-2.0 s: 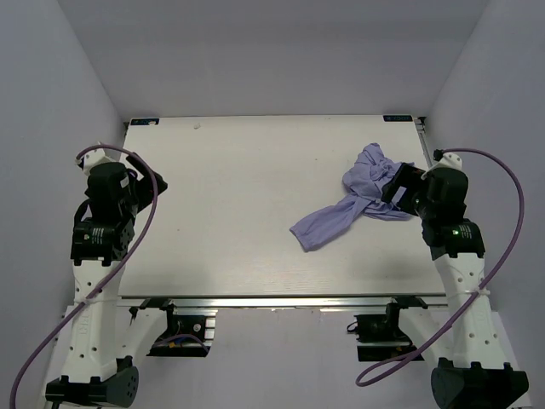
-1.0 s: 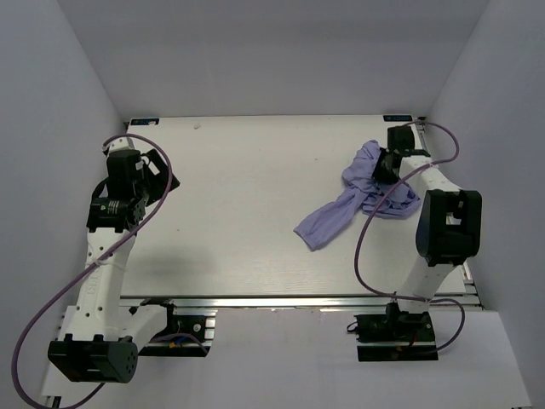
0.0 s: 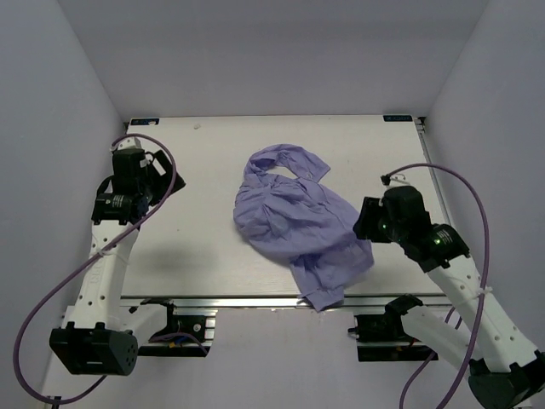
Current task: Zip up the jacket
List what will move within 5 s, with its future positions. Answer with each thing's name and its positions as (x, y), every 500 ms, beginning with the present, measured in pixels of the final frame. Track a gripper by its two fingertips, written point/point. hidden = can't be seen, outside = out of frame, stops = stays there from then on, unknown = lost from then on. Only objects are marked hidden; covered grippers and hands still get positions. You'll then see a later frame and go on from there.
lavender jacket: (300, 222) (301, 225) (300, 225) (290, 228) (283, 232) (282, 233) (279, 200) (276, 140) (294, 210) (296, 232) (290, 236)
robot's left gripper: (155, 195)/(181, 179) (219, 178)/(245, 174) (243, 173)/(259, 172) (242, 179)/(242, 179) (220, 183)/(220, 183) (217, 185)/(217, 185) (215, 151)/(215, 151) (107, 121)/(107, 121) (167, 118)/(167, 118) (178, 191)/(200, 176) (208, 254)/(233, 243)
robot's right gripper: (352, 226)/(370, 228) (346, 214)/(374, 216) (311, 194)/(319, 194) (299, 278)/(301, 277) (293, 215)/(318, 207) (286, 214)/(299, 210) (301, 158)/(301, 158) (464, 101)/(464, 101) (398, 107)/(398, 107) (338, 162)/(363, 163) (341, 232)/(364, 236)

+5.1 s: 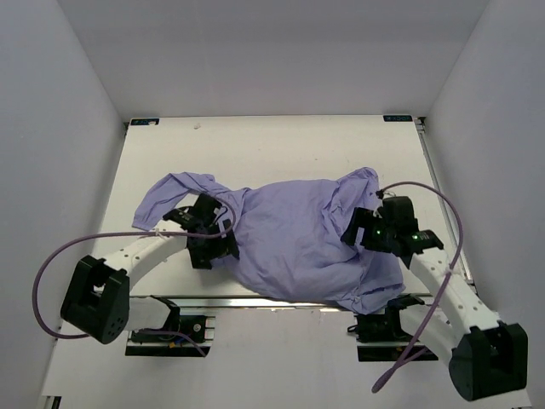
lavender jacket: (290, 236) (290, 229) (289, 196) (285, 176) (283, 176) (283, 176) (283, 176) (283, 174) (279, 182) (271, 199) (270, 201)
robot's left gripper: (210, 265)/(236, 256) (210, 259)/(235, 249) (212, 215)/(234, 202) (186, 212)/(208, 196) (200, 212)/(213, 199) (209, 203)/(209, 203) (205, 195)/(205, 195) (203, 194)/(203, 194) (197, 189)/(197, 189) (195, 218)/(195, 218) (190, 225)/(190, 225)
robot's right gripper: (342, 237)/(365, 242) (341, 252)/(364, 261) (333, 184)/(353, 193) (370, 165)/(392, 177) (375, 182)/(390, 197) (375, 175)/(388, 188) (381, 179)/(391, 188) (381, 183)/(381, 183) (306, 157)/(306, 157) (281, 263)/(301, 249) (269, 260)/(290, 251)

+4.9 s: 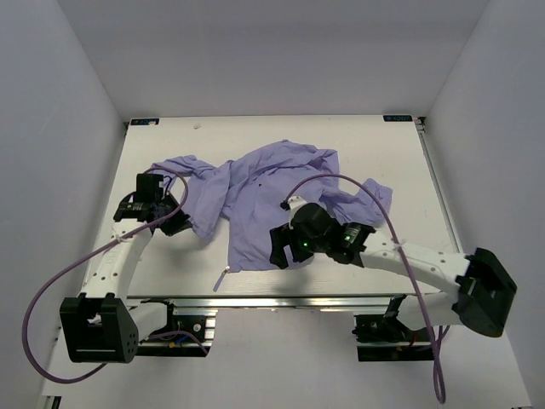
lavender jacket: (270, 200) (268, 204) (267, 211) (267, 211) (267, 211) (268, 211) (272, 209) stops
robot's left gripper: (190, 224)/(190, 224) (227, 247)/(227, 247) (234, 263)/(263, 269) (206, 236)/(233, 226) (219, 173)/(243, 166) (242, 181)/(242, 181) (266, 165)/(273, 165) (258, 166)/(284, 168) (211, 174)/(239, 167) (206, 234)/(231, 225) (205, 246)/(229, 235)
robot's right gripper: (271, 259)/(292, 249) (289, 238)/(311, 239) (293, 237)/(316, 240) (294, 231)/(315, 228) (298, 236)/(319, 231) (303, 240)/(326, 235) (306, 244)/(329, 240) (310, 243)/(334, 242) (308, 216)/(331, 214) (262, 205)/(286, 195) (239, 185)/(264, 177)

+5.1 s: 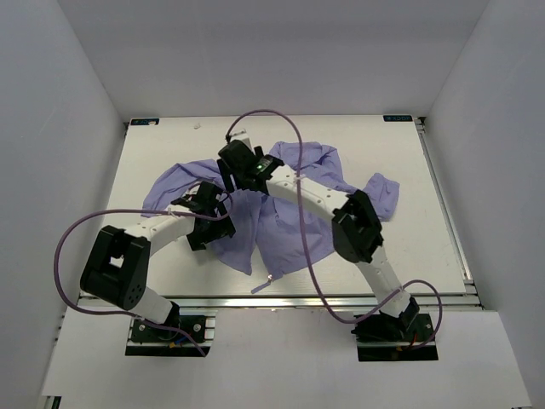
lavender jacket: (274, 205) (275, 204) (284, 207) (286, 213) (286, 214) (286, 214) (287, 213) (289, 205) stops
robot's left gripper: (205, 246)/(229, 235) (201, 249)/(225, 238) (197, 251)/(222, 240) (194, 246)/(220, 236) (219, 228)/(243, 218) (228, 239)/(251, 230) (227, 243)/(250, 234) (227, 243)/(250, 234) (217, 254)/(242, 245) (222, 220)/(247, 212) (261, 219)/(285, 214)
robot's right gripper: (233, 184)/(258, 176) (258, 184)/(280, 174) (300, 195)/(325, 189) (283, 205)/(307, 198) (264, 163)/(280, 158) (260, 181)/(273, 175) (268, 161)/(268, 161) (276, 111)/(294, 110) (285, 145)/(311, 141) (308, 224)/(333, 224) (321, 226)/(345, 231)

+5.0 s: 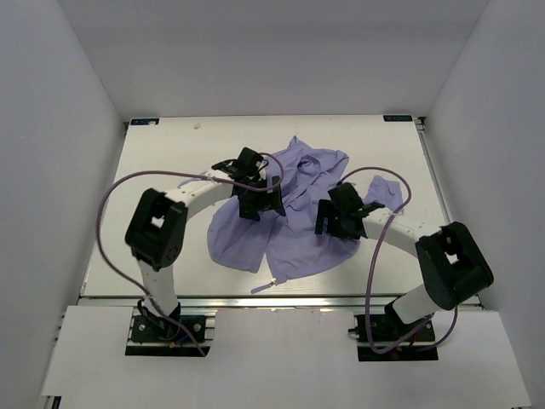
lavender jacket: (288, 209) (300, 189) stops
robot's left gripper: (260, 219)/(283, 214) (274, 202)/(297, 197) (259, 200)/(283, 196) (233, 239)/(258, 234) (232, 240)/(258, 235) (232, 241)/(257, 236) (232, 241)/(257, 236) (232, 241)/(257, 236) (229, 242)/(255, 237) (243, 241)/(268, 239) (253, 246)/(276, 247)
robot's right gripper: (318, 231)/(342, 234) (336, 197)/(358, 204) (315, 215)/(340, 210) (311, 253)/(329, 242) (306, 253)/(322, 243) (304, 253)/(313, 248) (288, 261)/(300, 255) (289, 256)/(297, 253) (288, 254)/(288, 254) (301, 246)/(301, 246) (306, 250)/(306, 250)

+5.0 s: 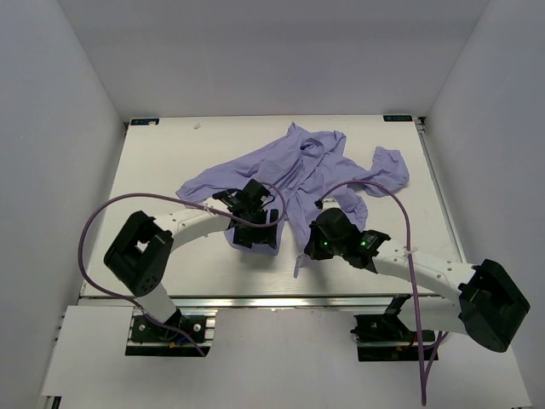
robot's left gripper: (252, 246)/(275, 247) (256, 248)/(274, 249) (260, 247)/(277, 249) (273, 247)/(274, 247) (273, 241)/(273, 241) (279, 218)/(279, 218) (282, 221)/(282, 221) stops
robot's right gripper: (306, 250)/(306, 250) (305, 250)/(305, 250) (308, 251)/(308, 251) (311, 250)/(311, 250) (306, 246)/(306, 246) (298, 237)/(298, 237) (294, 234)/(294, 234) stops

